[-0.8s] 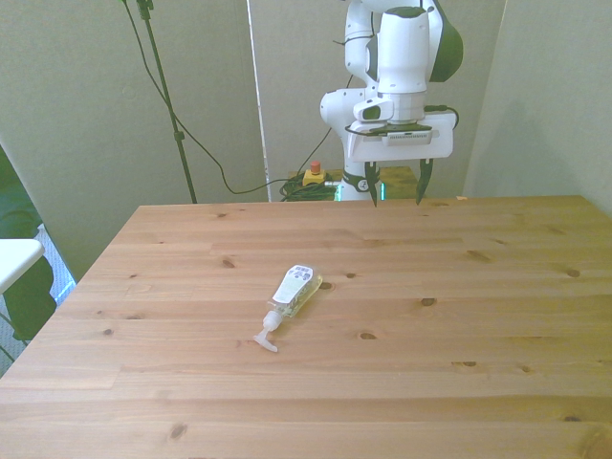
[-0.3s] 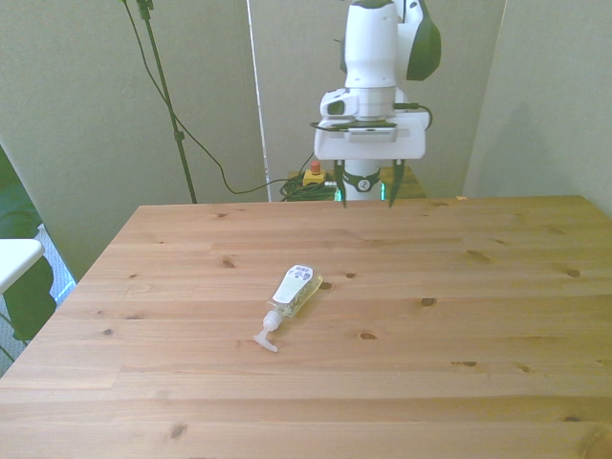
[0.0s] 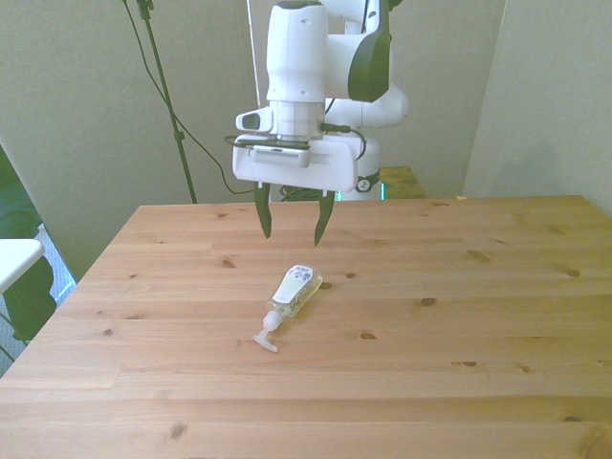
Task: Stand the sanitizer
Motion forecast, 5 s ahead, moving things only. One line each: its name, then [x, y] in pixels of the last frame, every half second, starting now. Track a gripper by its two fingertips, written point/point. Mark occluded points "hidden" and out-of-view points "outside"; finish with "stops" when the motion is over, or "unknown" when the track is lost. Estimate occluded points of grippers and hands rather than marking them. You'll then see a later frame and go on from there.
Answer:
clear sanitizer pump bottle: [291, 301] [291, 301] [291, 301] [291, 301] [291, 301] [290, 301] [290, 302] [287, 311] [273, 330] [265, 348] [270, 352]
robot gripper: [268, 239]/[316, 246] [248, 288]/[296, 299] [237, 318]/[284, 333] [236, 324]/[282, 340] [235, 329]/[281, 346] [241, 334]/[278, 348] [251, 336]/[272, 346] [246, 342]/[260, 349] [223, 344]/[234, 352] [214, 336]/[226, 345] [231, 310]/[244, 319]

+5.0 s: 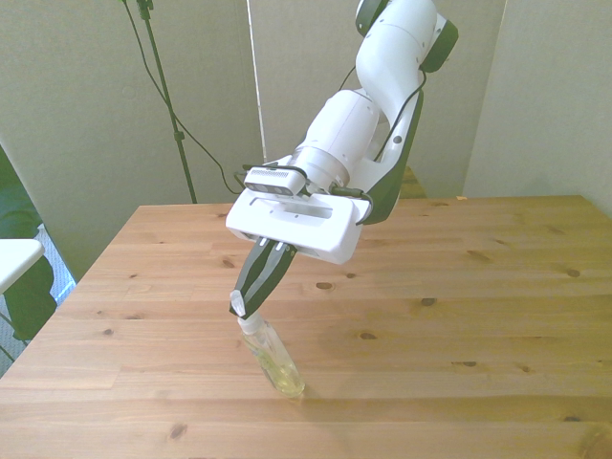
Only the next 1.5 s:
clear sanitizer pump bottle: [270, 352] [274, 349] [281, 351] [285, 348]
robot gripper: [230, 311]/[244, 319] [238, 305]/[251, 314] [243, 309]/[268, 321] [253, 312]/[297, 335]

